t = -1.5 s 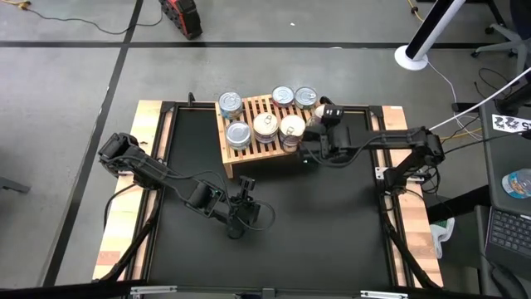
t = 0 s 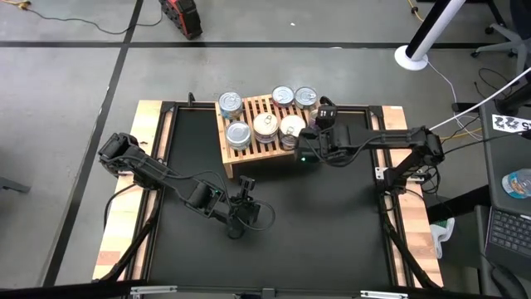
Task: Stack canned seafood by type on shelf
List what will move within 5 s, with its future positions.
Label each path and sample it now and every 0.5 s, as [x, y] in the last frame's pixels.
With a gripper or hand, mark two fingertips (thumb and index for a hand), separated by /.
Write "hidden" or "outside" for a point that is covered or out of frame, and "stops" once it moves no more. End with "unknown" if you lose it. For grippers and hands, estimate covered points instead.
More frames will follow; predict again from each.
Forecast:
left gripper: [246, 205]/[243, 210] [246, 205]/[243, 210] [246, 205]/[243, 210] [246, 205]/[243, 210] [246, 205]/[243, 210] [246, 205]/[243, 210] [237, 204]/[235, 209] [227, 192]/[226, 196] [216, 177]/[215, 180] [206, 162]/[205, 164] [207, 166]/[206, 168]
right gripper: [309, 127]/[331, 124] [305, 133]/[326, 128] [307, 134]/[328, 130] [309, 130]/[331, 126] [308, 131]/[333, 125] [306, 133]/[334, 124] [311, 141]/[324, 118] [319, 152]/[326, 130] [328, 164]/[332, 146] [337, 175]/[337, 162] [337, 180]/[336, 166]

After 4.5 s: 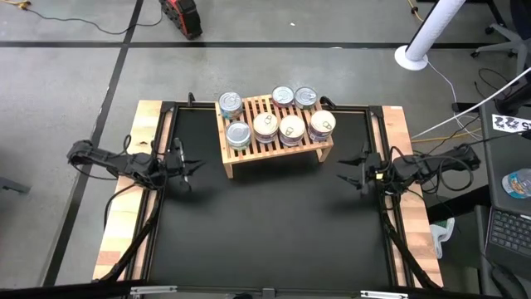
left gripper: [206, 162]/[205, 164] [207, 166]/[206, 168] [208, 170]/[208, 172] stops
right gripper: [337, 175]/[337, 162] [337, 180]/[336, 166] [337, 185]/[336, 170] [337, 189]/[335, 173] [337, 189]/[336, 174] [334, 177]/[335, 162] [332, 169]/[334, 154] stops
human hand: outside outside outside outside outside outside outside [504, 297]/[509, 293] [501, 292]/[505, 283] [499, 289]/[503, 277] [500, 289]/[504, 278]

